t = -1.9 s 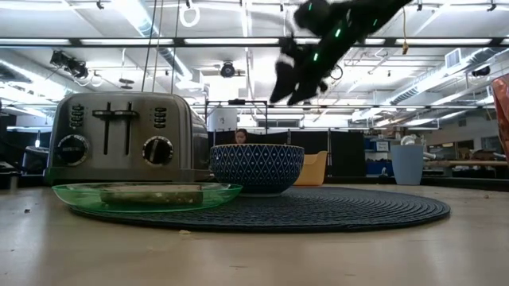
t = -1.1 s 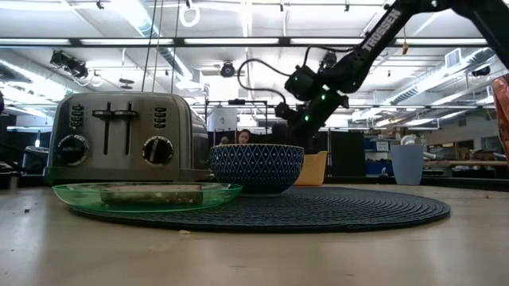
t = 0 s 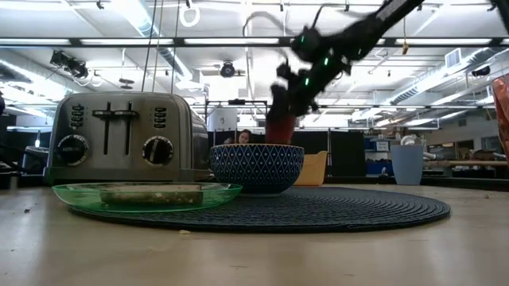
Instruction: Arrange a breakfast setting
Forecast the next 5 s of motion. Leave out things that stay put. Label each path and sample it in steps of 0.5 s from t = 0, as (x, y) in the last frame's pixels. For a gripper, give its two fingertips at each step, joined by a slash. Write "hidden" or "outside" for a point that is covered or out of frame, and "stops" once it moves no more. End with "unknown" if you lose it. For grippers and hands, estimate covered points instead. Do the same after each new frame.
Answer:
red apple: (280, 130) (253, 137) (227, 145) (208, 157) (205, 162) stops
robot's right gripper: (263, 121)/(276, 122) (234, 71)/(248, 82) (196, 108)/(218, 116) (186, 144)/(211, 148) (183, 155)/(207, 156) (182, 148)/(208, 151) (205, 77)/(229, 92) (356, 42)/(377, 61) (462, 49)/(487, 54) outside outside

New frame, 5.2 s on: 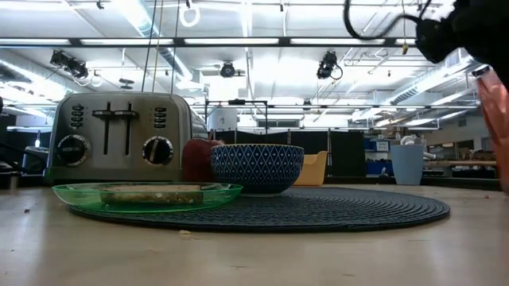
translucent orange tumbler: (504, 129) (379, 96) (319, 135) (314, 139) stops
robot's left gripper: outside outside outside outside outside outside outside outside (198, 4)/outside (197, 16)/(198, 5) (196, 18)/(197, 7)
robot's right gripper: outside (381, 69)/(381, 69) (324, 112)/(324, 112) (324, 117)/(322, 117) (321, 90)/(313, 93) (328, 56)/(335, 57) (372, 99)/(385, 96) (382, 112)/(404, 109) (386, 131)/(407, 127) (390, 133)/(410, 127) (381, 144)/(402, 139)

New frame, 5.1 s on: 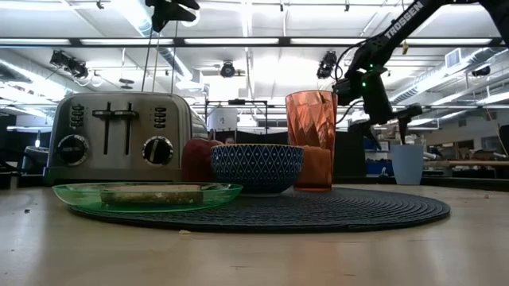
light blue cup: (407, 164) (407, 164) (406, 164) (395, 164) (385, 164) (376, 164) stops
spoon with lavender handle: (408, 157) (408, 157) (406, 157) (395, 157) (383, 157) (374, 157) stops
robot's left gripper: (196, 18)/(197, 8) (193, 21)/(195, 10) (193, 22)/(194, 11) (179, 29)/(180, 19) (165, 24)/(166, 13) stops
robot's right gripper: (377, 146)/(398, 141) (378, 150)/(391, 147) (383, 149)/(387, 148) (380, 145)/(381, 145) (357, 147)/(358, 147) (352, 149)/(358, 149) (348, 133)/(361, 132) (345, 137)/(368, 134) (350, 143)/(371, 140) (351, 141)/(364, 138) (356, 138)/(367, 135)

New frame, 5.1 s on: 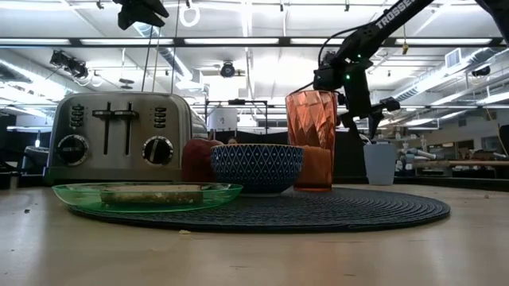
spoon with lavender handle: (375, 157) (376, 157) (376, 157) (377, 157) (374, 156) (373, 149) (362, 120) (348, 87) (405, 27) (417, 50) (390, 126)
robot's left gripper: (165, 25)/(167, 16) (165, 25)/(167, 16) (165, 25)/(167, 16) (165, 25)/(167, 16) (165, 25)/(167, 16) (165, 25)/(167, 16) (163, 23)/(166, 14) (153, 5)/outside outside outside outside
robot's right gripper: (356, 138)/(367, 135) (358, 140)/(370, 137) (354, 144)/(367, 142) (354, 144)/(361, 142) (359, 142)/(362, 141) (361, 136)/(362, 136) (356, 112)/(357, 111) (332, 76)/(333, 76) (355, 28)/(356, 28) (391, 56)/(393, 57) (332, 121)/(332, 123)

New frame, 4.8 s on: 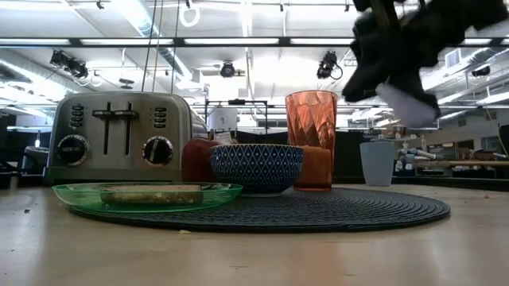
spoon with lavender handle: (396, 98) (381, 168) (386, 177) (398, 197) (402, 202) (404, 203) (408, 203) (377, 192) (369, 191) stops
robot's right gripper: (336, 98)/(337, 99) (320, 132)/(320, 134) (317, 146)/(318, 151) (318, 152)/(318, 160) (351, 124)/(358, 137) (354, 182)/(383, 186) (367, 201)/(384, 202) (355, 186)/(366, 187) (344, 194)/(358, 195) (339, 149)/(360, 152) outside/(271, 4)

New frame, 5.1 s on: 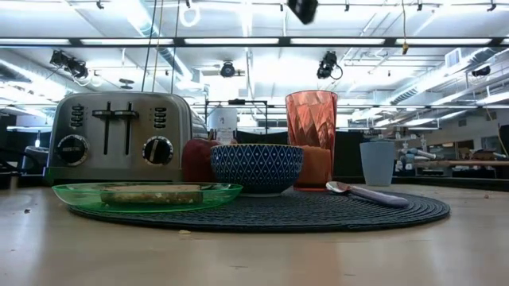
robot's left gripper: outside outside outside outside (141, 31)/(139, 27) (138, 42)/(136, 39) (137, 66)/(135, 64) (130, 70)/(128, 68) (134, 73)/(132, 72) stops
robot's right gripper: outside outside outside outside outside outside/(408, 1) (402, 49)/(401, 51) (402, 58)/(400, 60) stops

